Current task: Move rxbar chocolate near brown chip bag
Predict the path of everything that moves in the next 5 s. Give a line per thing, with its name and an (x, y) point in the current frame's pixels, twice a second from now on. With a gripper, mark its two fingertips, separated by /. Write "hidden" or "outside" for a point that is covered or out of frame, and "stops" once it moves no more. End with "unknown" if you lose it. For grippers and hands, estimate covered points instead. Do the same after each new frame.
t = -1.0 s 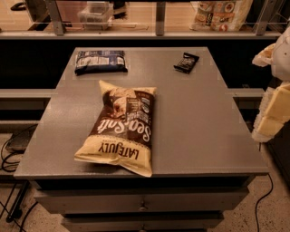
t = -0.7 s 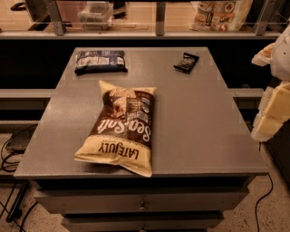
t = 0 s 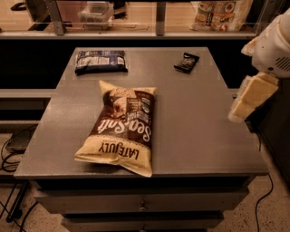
robot gripper with yellow fingers: (233, 119)/(242, 51) (223, 103)/(238, 44) (220, 92)/(236, 39) (207, 84)/(227, 40) (193, 77)/(216, 42) (185, 77)/(208, 45) (182, 77)/(204, 48) (175, 77)/(198, 52) (172, 76)/(193, 54) (172, 73)/(184, 58) (172, 70)/(178, 61)

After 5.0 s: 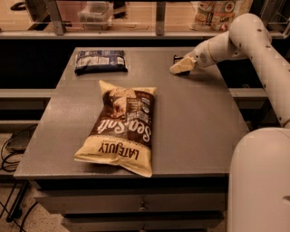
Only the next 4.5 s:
black rxbar chocolate bar: (182, 65) (178, 58) (172, 49) (169, 51) (164, 61) (161, 77) (161, 97) (163, 102) (165, 107) (166, 111)
robot gripper with yellow fingers: (172, 70)/(178, 61) (168, 64)/(174, 54) (162, 56)/(168, 43) (160, 58)/(165, 44) (157, 70)/(161, 52) (157, 87)/(158, 66) (158, 108)/(157, 85) (159, 114)/(160, 86) (161, 121)/(163, 87) (161, 125)/(165, 88)

